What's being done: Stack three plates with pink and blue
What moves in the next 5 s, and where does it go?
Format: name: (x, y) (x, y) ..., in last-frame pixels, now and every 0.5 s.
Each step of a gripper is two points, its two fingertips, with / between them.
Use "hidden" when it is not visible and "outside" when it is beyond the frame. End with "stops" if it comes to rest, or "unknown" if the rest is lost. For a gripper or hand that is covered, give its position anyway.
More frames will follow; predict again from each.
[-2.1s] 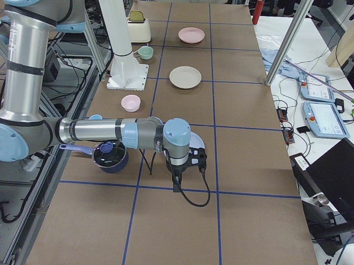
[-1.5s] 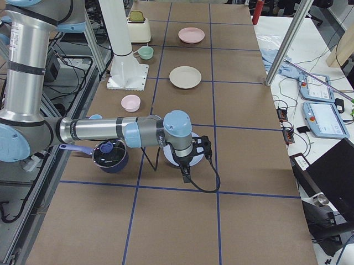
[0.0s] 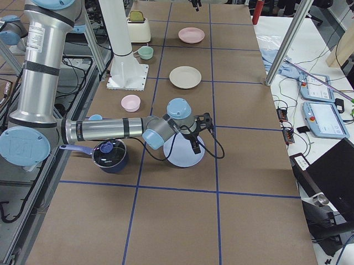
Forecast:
pink plate: (191, 35) (191, 35) (191, 35) (190, 36) (189, 36) (192, 36) (194, 43) (192, 58) (188, 69) (185, 76) (185, 76)
robot's left gripper: (199, 8)/(196, 12) (194, 19)/(192, 23) (191, 26)/(190, 29) (190, 29)/(189, 31) (189, 31)/(189, 31) (191, 28)/(190, 28) (194, 36)/(194, 36) (189, 55)/(189, 55) (186, 60)/(186, 60) (188, 58)/(188, 60) (193, 37)/(190, 42)
robot's right gripper: (194, 135)/(198, 151) (194, 135)/(198, 151) (193, 136)/(197, 152) (193, 136)/(197, 152) (193, 136)/(197, 151) (193, 136)/(197, 151) (193, 135)/(197, 151) (193, 135)/(197, 151) (193, 135)/(197, 151) (193, 135)/(197, 151) (190, 140)/(193, 155)

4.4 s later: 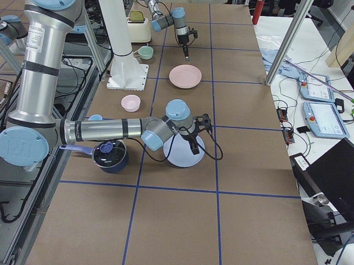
light blue plate: (184, 150) (184, 149) (184, 149) (184, 149) (184, 148) (186, 143) (197, 125) (195, 108) (191, 92) (186, 76) (185, 74)
robot's left gripper: (187, 60)/(187, 62) (193, 43)/(191, 48) (192, 32)/(189, 37) (192, 32)/(189, 37) (192, 33)/(189, 37) (192, 33)/(189, 37) (198, 23)/(193, 28) (205, 0)/(200, 6) outside stops
robot's right gripper: (193, 135)/(197, 151) (192, 138)/(195, 153) (185, 146)/(187, 161) (182, 158)/(182, 171) (182, 164)/(182, 170) (184, 163)/(184, 164) (198, 140)/(199, 141) (212, 108)/(212, 109) (199, 84)/(199, 85) (186, 80)/(186, 81) (185, 81)/(185, 83)

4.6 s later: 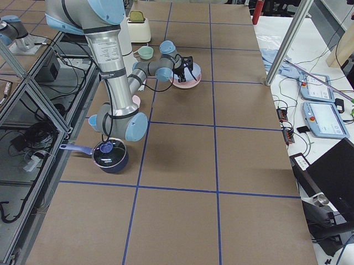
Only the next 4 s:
robot's left gripper: outside outside outside outside/(188, 1) outside/(186, 2) outside/(187, 0) stops
robot's right gripper: (184, 81)/(184, 81) (185, 79)/(186, 84) (195, 75)/(196, 85) (205, 93)/(209, 105) (199, 129)/(206, 144) (182, 156)/(186, 174) (177, 162)/(180, 181) stops

